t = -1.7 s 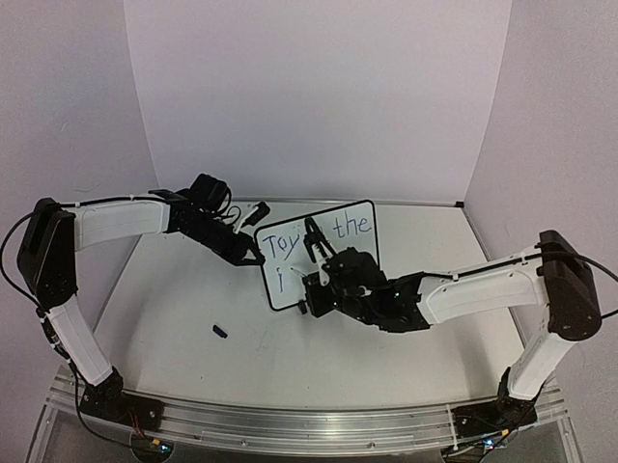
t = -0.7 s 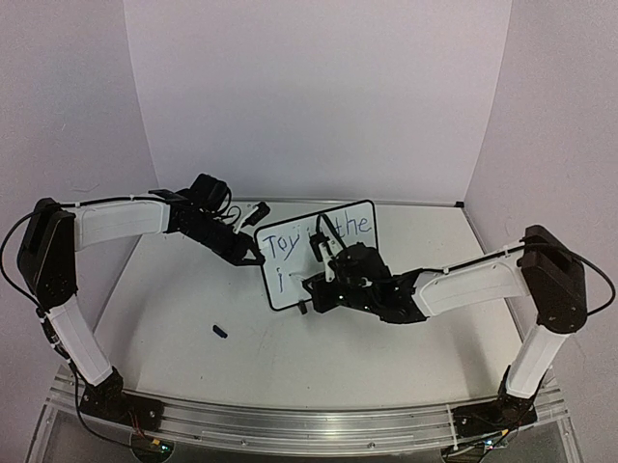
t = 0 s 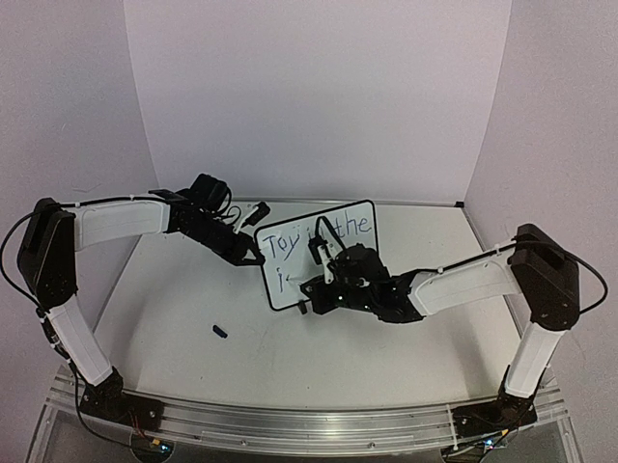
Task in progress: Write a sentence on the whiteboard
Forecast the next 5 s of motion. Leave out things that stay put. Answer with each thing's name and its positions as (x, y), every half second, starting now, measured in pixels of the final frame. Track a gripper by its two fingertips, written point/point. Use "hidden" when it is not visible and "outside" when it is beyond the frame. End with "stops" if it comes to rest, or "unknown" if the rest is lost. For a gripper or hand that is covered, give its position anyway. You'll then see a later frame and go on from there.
white marker pen: (304, 287) (306, 288) (307, 287) (306, 279) (309, 274) (311, 277) (312, 281) (314, 288) (316, 282) (319, 273) (319, 277)
right gripper: (300, 287)/(304, 284) (302, 289)/(306, 285) (304, 289)/(307, 284) (303, 281)/(306, 276) (305, 276)/(309, 271) (307, 279)/(311, 274) (308, 283)/(312, 279) (310, 289)/(314, 285) (313, 283)/(316, 279) (315, 274)/(319, 269) (315, 278)/(319, 274)

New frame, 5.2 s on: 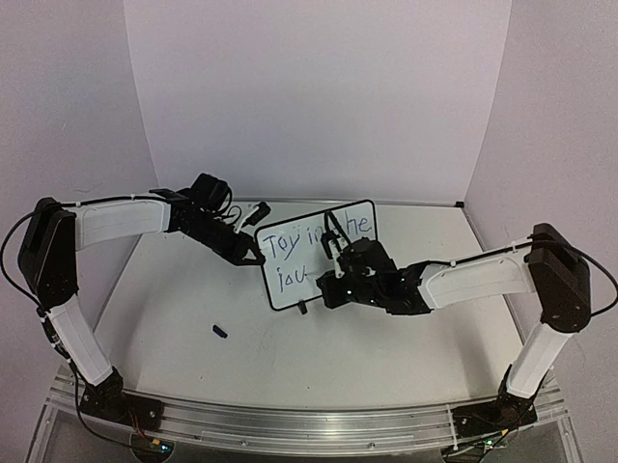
white marker pen: (320, 281) (319, 284) (320, 284) (324, 279) (325, 273) (324, 272) (325, 274) (326, 281) (327, 282) (329, 276) (330, 273)
right gripper: (316, 282)/(320, 278) (315, 285)/(319, 280) (316, 285)/(320, 281) (320, 280)/(324, 276) (322, 274)/(325, 270) (321, 273)/(324, 269) (321, 276)/(325, 272) (322, 283)/(326, 278) (323, 283)/(327, 279) (325, 277)/(329, 273) (326, 274)/(330, 270)

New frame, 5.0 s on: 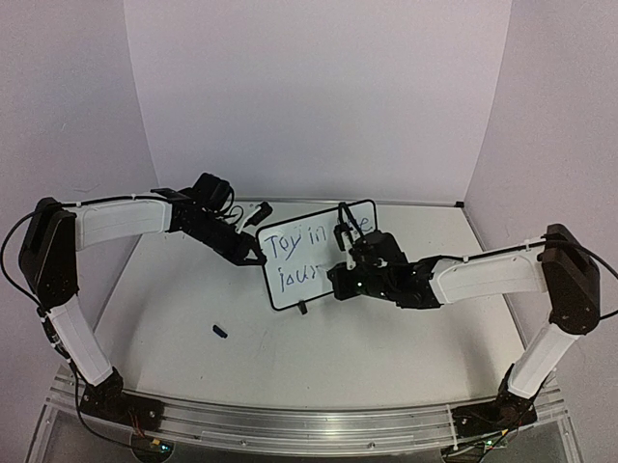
white marker pen: (330, 273) (333, 271) (329, 272) (329, 276) (332, 280) (347, 270) (347, 277) (346, 279) (344, 276) (343, 276) (344, 270)
right gripper: (326, 274)/(330, 270) (329, 272)/(333, 267) (326, 273)/(329, 269) (325, 277)/(328, 273) (328, 282)/(331, 277) (343, 272)/(346, 267) (343, 279)/(346, 275) (341, 281)/(344, 276) (338, 277)/(341, 272) (338, 277)/(340, 272) (339, 271)/(341, 266)

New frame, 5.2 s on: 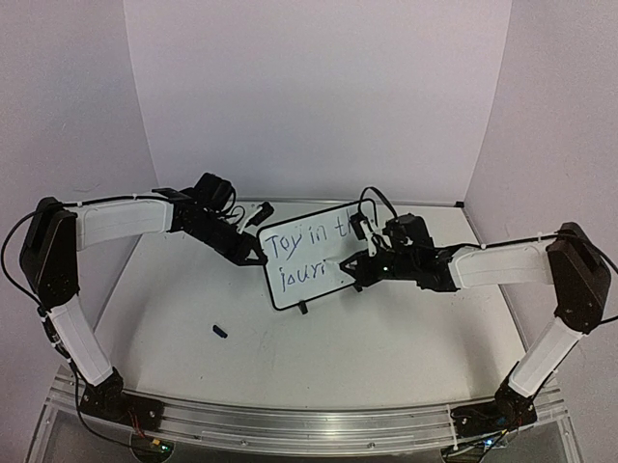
white marker pen: (345, 265) (345, 266) (345, 269) (349, 269) (352, 275) (354, 273) (356, 269) (358, 268) (359, 264) (355, 262) (356, 268)
right gripper: (339, 266)/(342, 261) (339, 267)/(342, 262) (340, 270)/(342, 265) (343, 270)/(346, 265) (347, 276)/(350, 271) (348, 274)/(351, 269) (350, 270)/(353, 265) (352, 269)/(355, 264) (354, 265)/(357, 261) (350, 263)/(353, 259) (350, 270)/(353, 265)

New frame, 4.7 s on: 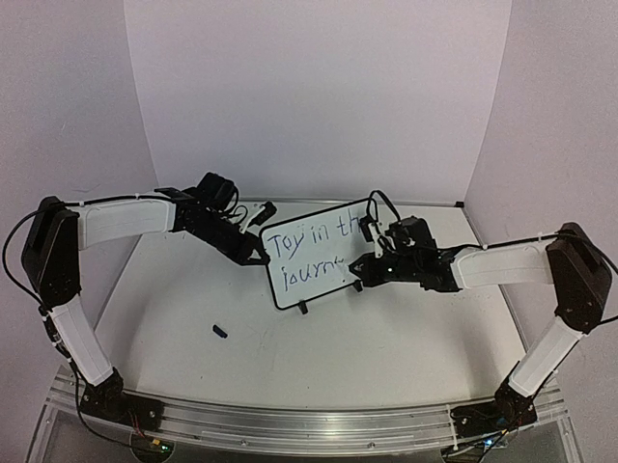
white marker pen: (353, 267) (357, 269) (361, 271) (367, 259) (359, 265) (357, 264) (359, 263) (359, 262) (364, 256) stops
right gripper: (348, 268)/(351, 263) (352, 271)/(355, 266) (356, 273)/(359, 268) (361, 260)/(365, 255) (353, 266)/(356, 261) (351, 265)/(355, 260) (354, 263)/(357, 259) (354, 263)/(358, 258) (359, 257)/(362, 253) stops

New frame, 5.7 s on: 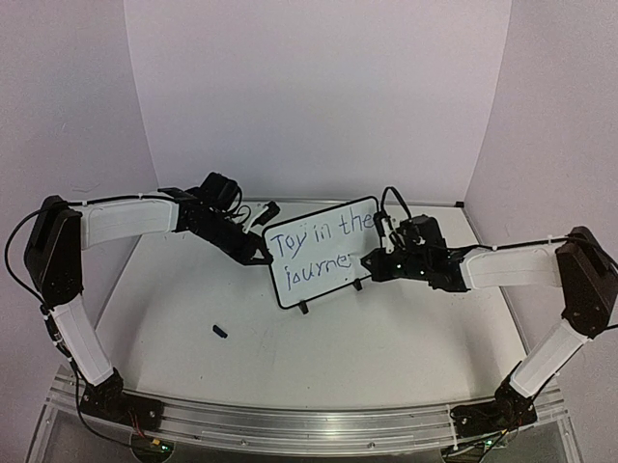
white marker pen: (365, 261) (367, 263) (369, 262) (373, 259) (374, 260) (373, 260) (373, 263) (371, 273) (365, 278) (373, 271) (378, 267)
right gripper: (360, 262)/(363, 258) (362, 263)/(366, 258) (365, 262)/(369, 257) (368, 260)/(372, 255) (370, 261)/(374, 256) (368, 260)/(372, 255) (368, 263)/(372, 258) (366, 274)/(369, 269) (360, 279)/(363, 274) (368, 272)/(372, 268) (374, 268)/(378, 263)

